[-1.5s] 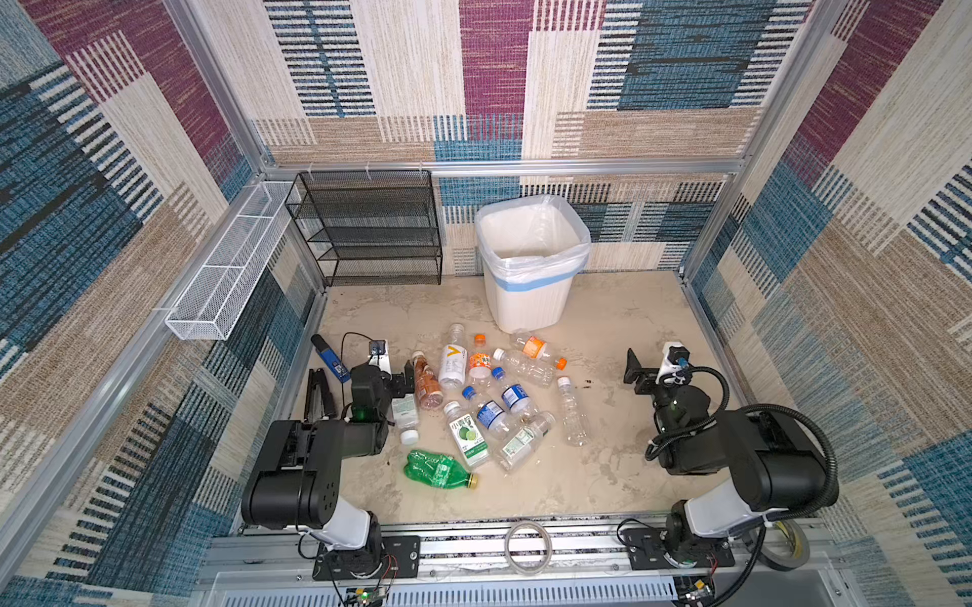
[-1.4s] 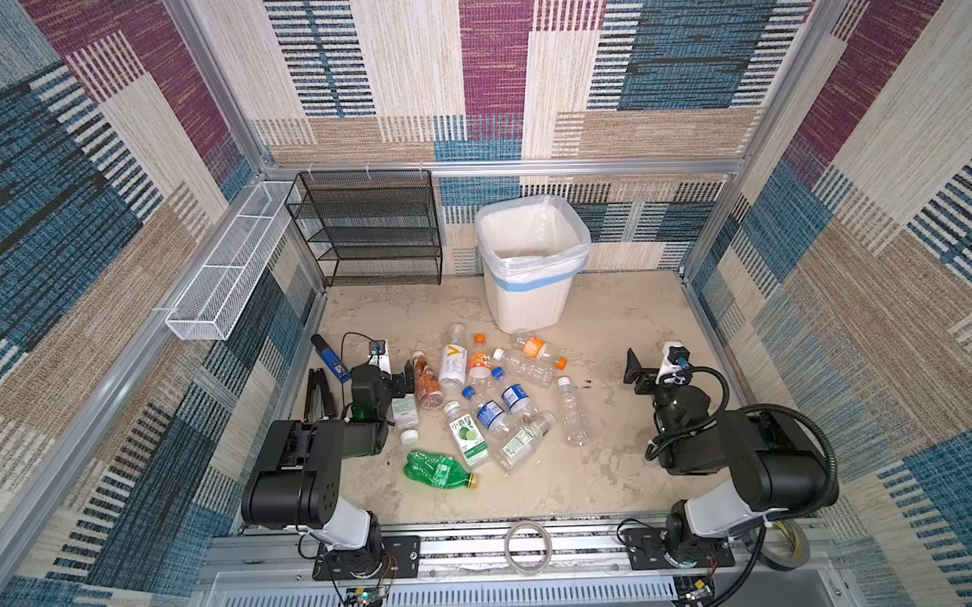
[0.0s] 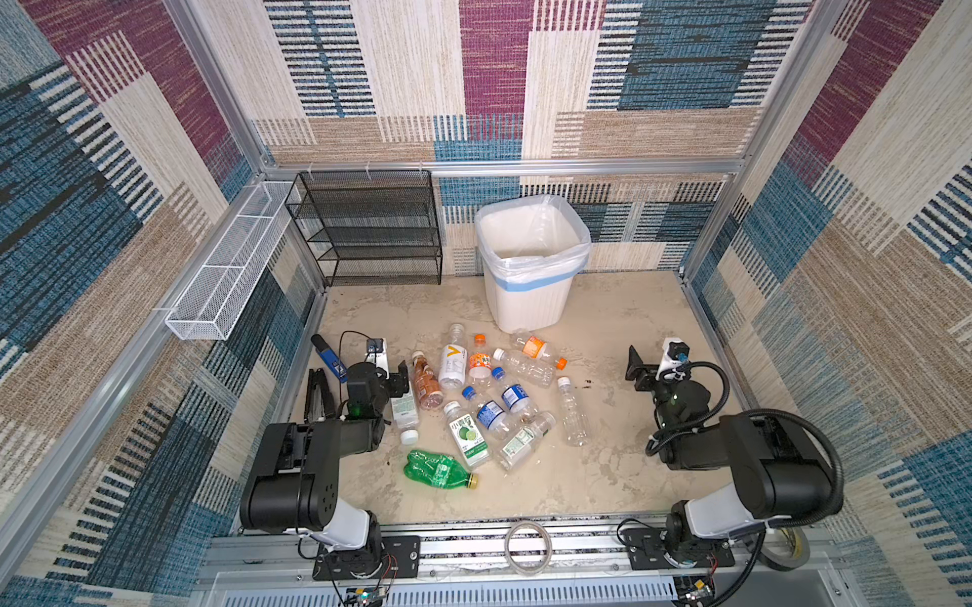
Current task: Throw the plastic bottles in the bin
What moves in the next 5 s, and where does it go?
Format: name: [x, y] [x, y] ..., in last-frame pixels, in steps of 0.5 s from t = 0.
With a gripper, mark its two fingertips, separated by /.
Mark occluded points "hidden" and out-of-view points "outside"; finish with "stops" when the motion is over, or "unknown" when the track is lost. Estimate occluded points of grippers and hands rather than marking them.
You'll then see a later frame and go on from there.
clear bottle with blue-and-white cap: [571, 411] [571, 411] [571, 411] [573, 407] [590, 372] [632, 291] [611, 143] [530, 249] hidden hidden hidden
left gripper: [383, 360]/[406, 361] [392, 350]/[410, 354] [402, 341]/[415, 347] [410, 334]/[419, 341] [408, 333]/[419, 342] [406, 338]/[418, 343] [398, 346]/[410, 354] [398, 364]/[412, 378] [395, 381]/[417, 397] [393, 394]/[420, 406] [388, 390]/[415, 398]
right gripper: [630, 346]/[649, 361] [605, 369]/[625, 376] [580, 392]/[602, 392] [562, 406]/[585, 400] [577, 374]/[602, 371] [617, 294]/[652, 296] [589, 149]/[630, 149] [588, 203]/[612, 217] [611, 255]/[631, 268] [615, 276]/[634, 289] [611, 287]/[631, 297]

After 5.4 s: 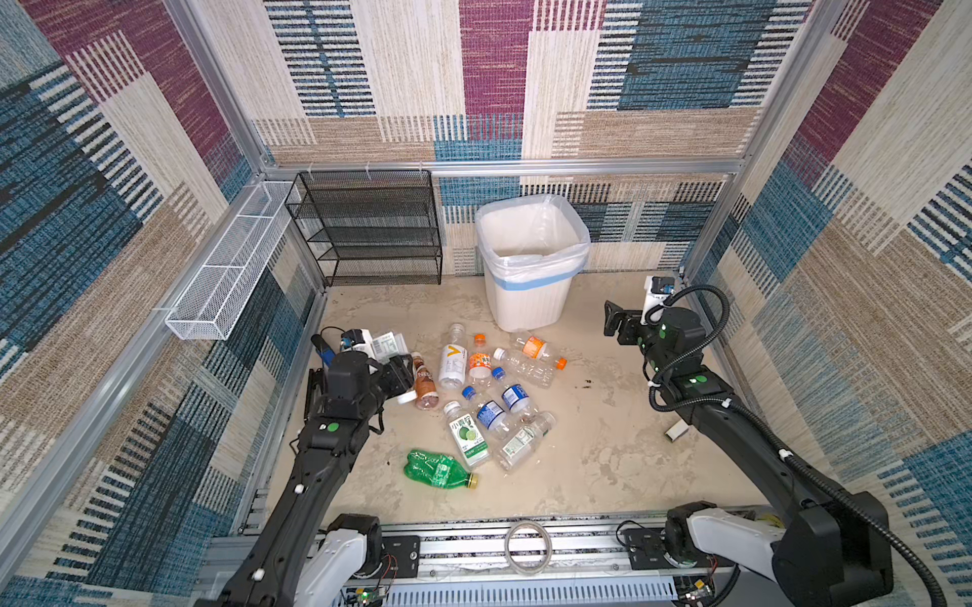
square bottle with green-white label: [393, 366] [386, 289] [468, 163] [533, 297] [662, 338] [712, 327] stops
brown-label bottle: [424, 381] [424, 381] [424, 381] [424, 381] [398, 383] [383, 383] [381, 382] [374, 382] stops
bottle with white-and-yellow label: [454, 357] [454, 357] [454, 357] [454, 357] [431, 358] [414, 362] [406, 364] stops
orange-cap bottle with orange-white label: [538, 349] [538, 349] [538, 349] [538, 351] [556, 346] stops
left gripper: [384, 361]/[410, 360] [372, 298]/[414, 298] [452, 166]/[490, 171] [472, 160]/[508, 164] [451, 252]/[475, 253] [420, 309]/[443, 309] [411, 326]/[432, 329] [409, 325]/[430, 329] stops
right gripper: [606, 300]/[626, 310] [610, 295]/[631, 306] [611, 294]/[632, 305] [602, 305]/[623, 314] [603, 344]/[620, 342] [665, 351]/[680, 334] [691, 344]/[708, 327] [699, 344]/[718, 331] [700, 340]/[720, 329] [694, 329]/[714, 317] [689, 323]/[705, 306]

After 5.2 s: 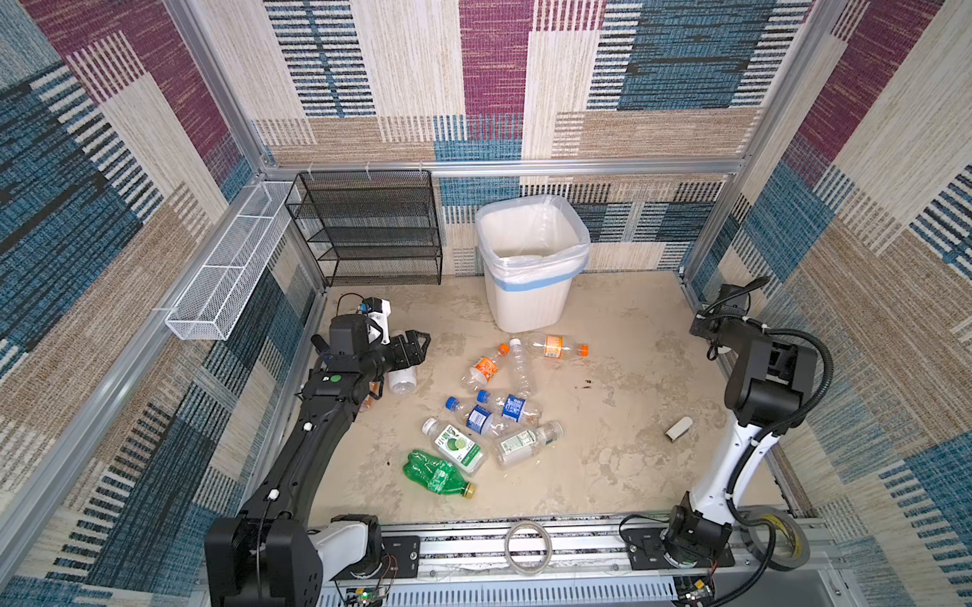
square bottle with green-white label: [717, 328] [717, 329] [717, 329] [717, 329] [717, 330] [718, 331] [718, 331] [718, 331] [717, 324] [690, 323] [652, 339]
right gripper: [691, 328]/[706, 308] [688, 326]/[706, 311] [687, 322]/[705, 310] [690, 321]/[709, 310] [697, 317]/[717, 311] [699, 319]/[721, 316] [697, 323]/[720, 319] [699, 322]/[722, 320] [702, 316]/[724, 315] [681, 315]/[701, 314] [644, 330]/[664, 327]

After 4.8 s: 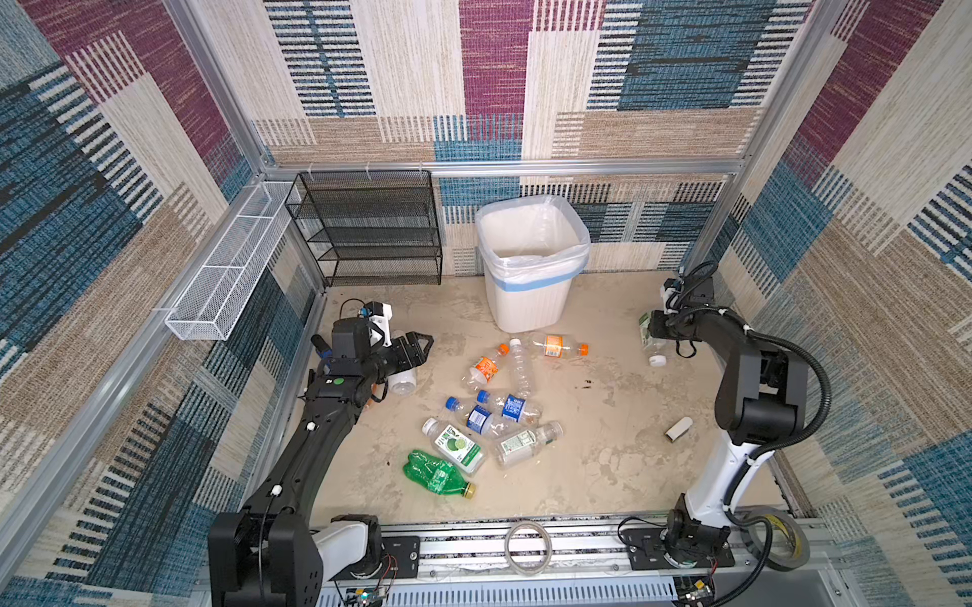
square bottle with green-white label: [653, 337] [652, 341] [650, 329] [670, 295] [608, 203] hidden hidden hidden hidden hidden hidden
brown-label bottle: hidden hidden hidden hidden hidden hidden [363, 384] [367, 383] [367, 377] [363, 338] [355, 293]
left gripper: [412, 332]/[434, 338] [410, 340]/[431, 344] [410, 343]/[431, 349] [410, 346]/[431, 350] [406, 349]/[426, 353] [392, 353]/[409, 367] [377, 351]/[393, 369] [363, 365]/[388, 376] [358, 369]/[383, 376] [349, 344]/[377, 348] [342, 311]/[377, 307]
right gripper: [647, 328]/[665, 325] [639, 334]/[662, 329] [641, 325]/[662, 322] [660, 293]/[693, 300] [602, 185]/[630, 178] [581, 197]/[615, 189] [597, 256]/[629, 254] [603, 283]/[632, 283] [601, 294]/[630, 294] [600, 314]/[627, 316] [615, 302]/[642, 305]

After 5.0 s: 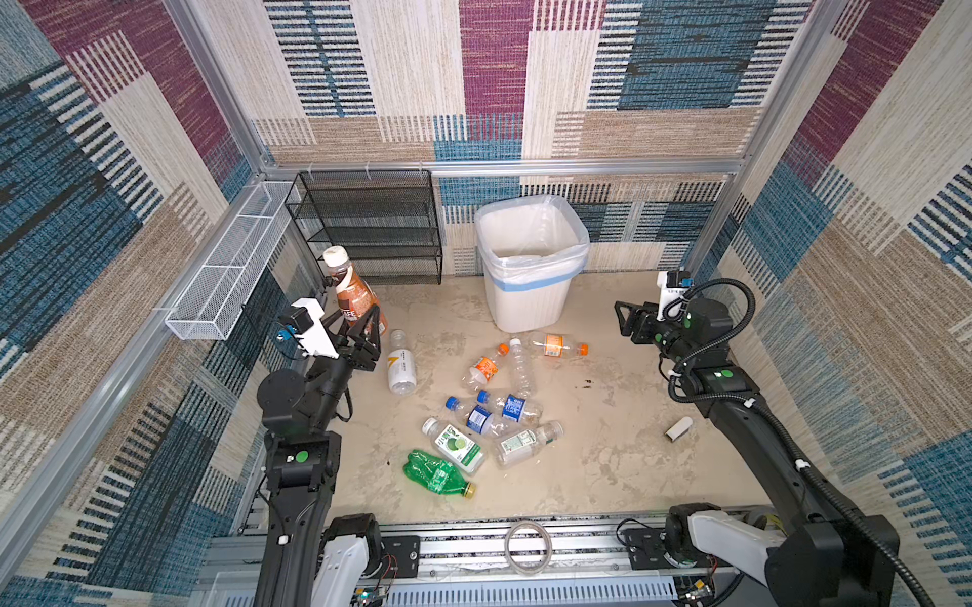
brown-label bottle: [355, 293] [372, 255] [475, 203] hidden hidden hidden hidden hidden hidden hidden hidden
orange-cap bottle with orange-white label: [559, 346] [559, 346] [559, 346] [559, 346] [559, 346] [558, 346] [556, 345] [555, 347] [559, 345] [575, 325] [629, 307]
left gripper: [342, 311]/[377, 307] [354, 273]/[396, 278] [455, 195]/[484, 194] [458, 209]/[483, 208] [410, 285]/[432, 287] [396, 323]/[416, 327] [392, 328]/[412, 332] stops
right gripper: [615, 302]/[642, 305] [624, 300]/[653, 303] [618, 309]/[645, 314] [606, 315]/[632, 318] [576, 345]/[596, 337] [557, 356]/[572, 341] [549, 353]/[564, 339] [547, 353]/[563, 339] [554, 351]/[569, 339] [574, 339]/[591, 327] [621, 318]/[648, 312]

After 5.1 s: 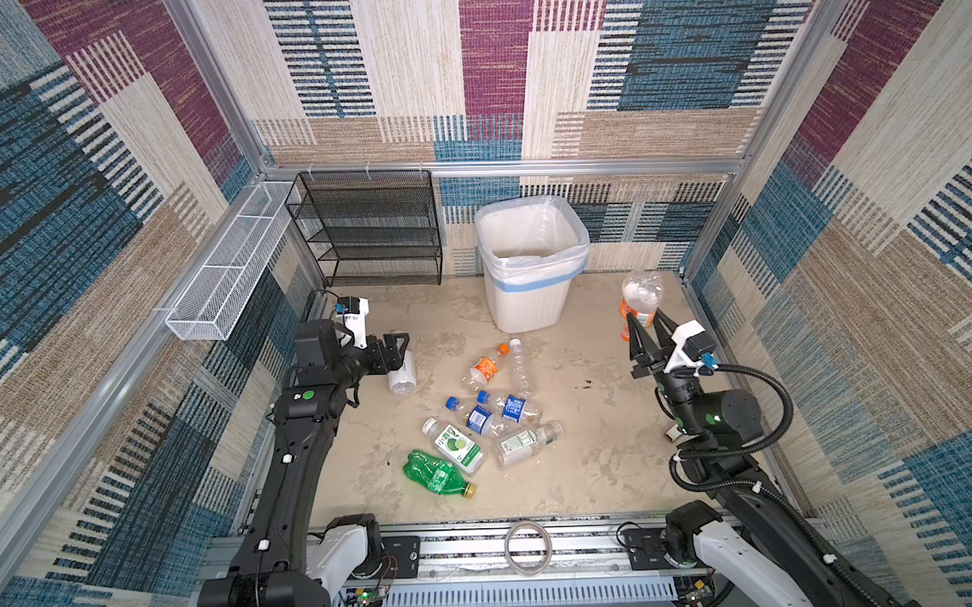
bottle with white-and-yellow label: [403, 364] [403, 364] [403, 364] [403, 364] [403, 363] [403, 348] [399, 307] [382, 265] [433, 245] [496, 244] [538, 243]
orange-cap bottle with orange-white label: [639, 305] [584, 209] [556, 237] hidden hidden hidden hidden hidden hidden hidden hidden
left gripper: [387, 334]/[409, 334] [386, 339]/[405, 343] [388, 345]/[407, 355] [390, 350]/[410, 363] [390, 353]/[413, 364] [390, 345]/[414, 353] [385, 318]/[413, 320] [363, 289]/[403, 293] [383, 267]/[418, 270] [408, 263]/[435, 265] [425, 261]/[447, 261]
right gripper: [629, 314]/[658, 310] [572, 213]/[602, 207] [572, 222]/[603, 223] [596, 263]/[625, 267] [604, 299]/[631, 305] [603, 305]/[630, 310] [607, 308]/[632, 313] [613, 309]/[639, 315] [595, 322]/[621, 324] [573, 338]/[597, 334] [557, 349]/[582, 341]

